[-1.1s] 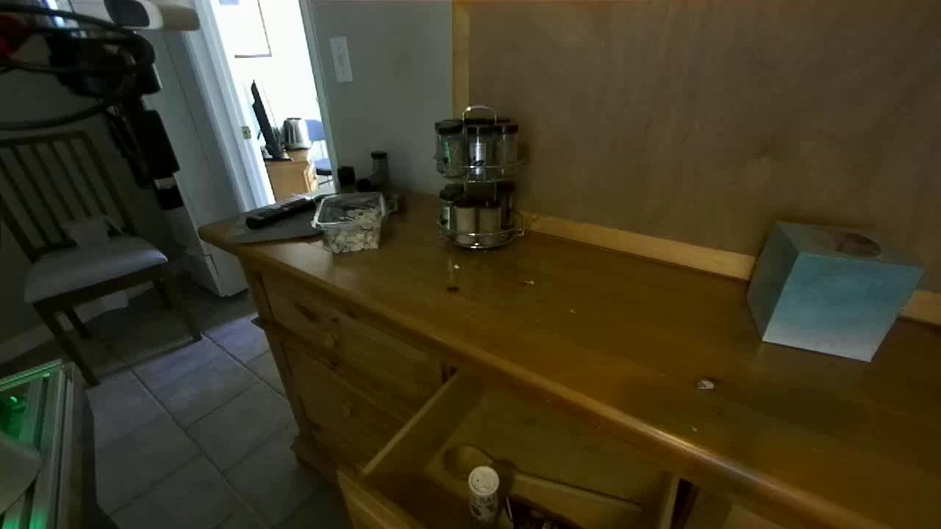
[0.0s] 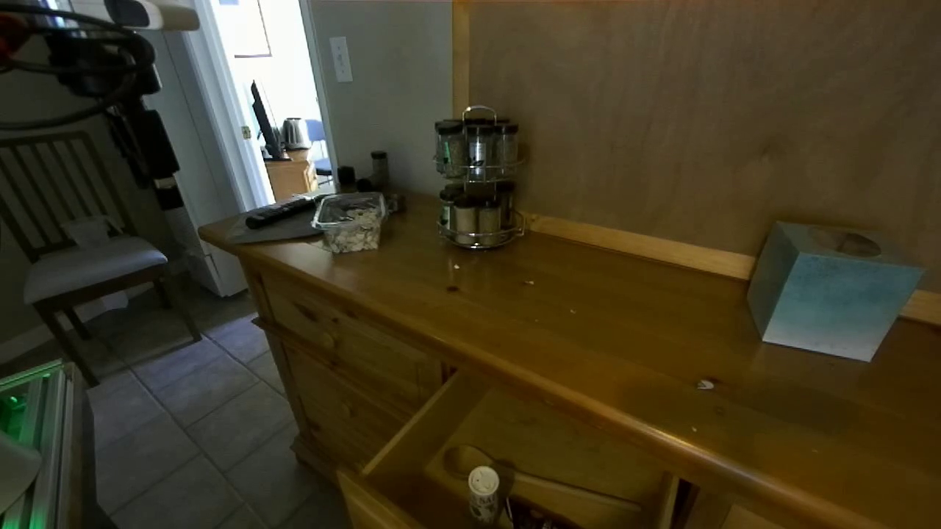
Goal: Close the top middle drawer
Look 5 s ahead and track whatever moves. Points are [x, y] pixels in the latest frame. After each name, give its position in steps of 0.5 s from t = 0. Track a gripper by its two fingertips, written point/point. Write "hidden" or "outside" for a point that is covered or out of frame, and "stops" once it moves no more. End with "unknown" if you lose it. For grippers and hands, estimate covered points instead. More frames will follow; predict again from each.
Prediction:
gripper: [173, 207]/[153, 189] [191, 210]/[170, 192] [274, 266]/[242, 250] [337, 349]/[293, 325] [373, 449]/[322, 410] outside/[340, 498] outside/[344, 499] outside/[341, 527] outside outside outside

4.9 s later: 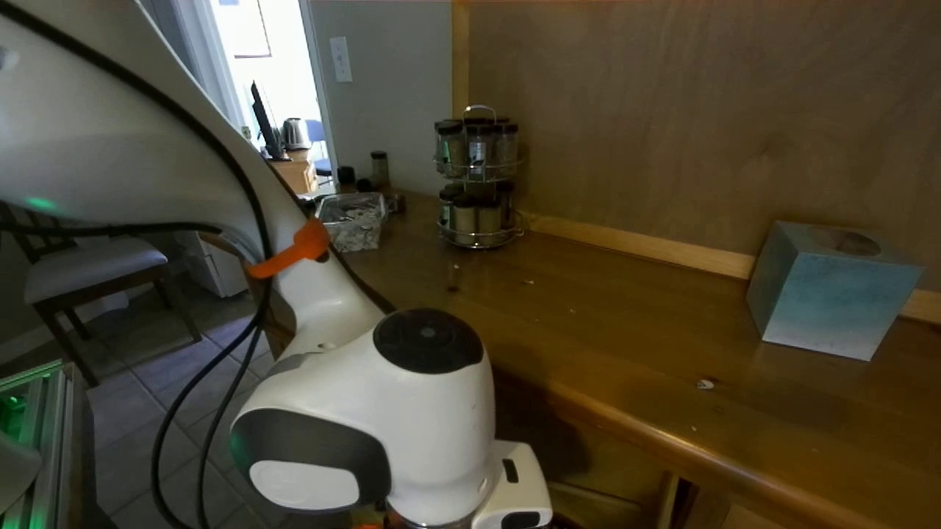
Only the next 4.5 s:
wooden drawer with round knob: [503, 475] [511, 472] [527, 468] [545, 462] [556, 455] stops
gripper: outside outside [520, 524]/[462, 487] [542, 481]/[492, 448] [552, 464]/[505, 430] [553, 462]/[505, 429] outside/[523, 486] outside [332, 524]/[302, 453] [285, 361]/[259, 315]

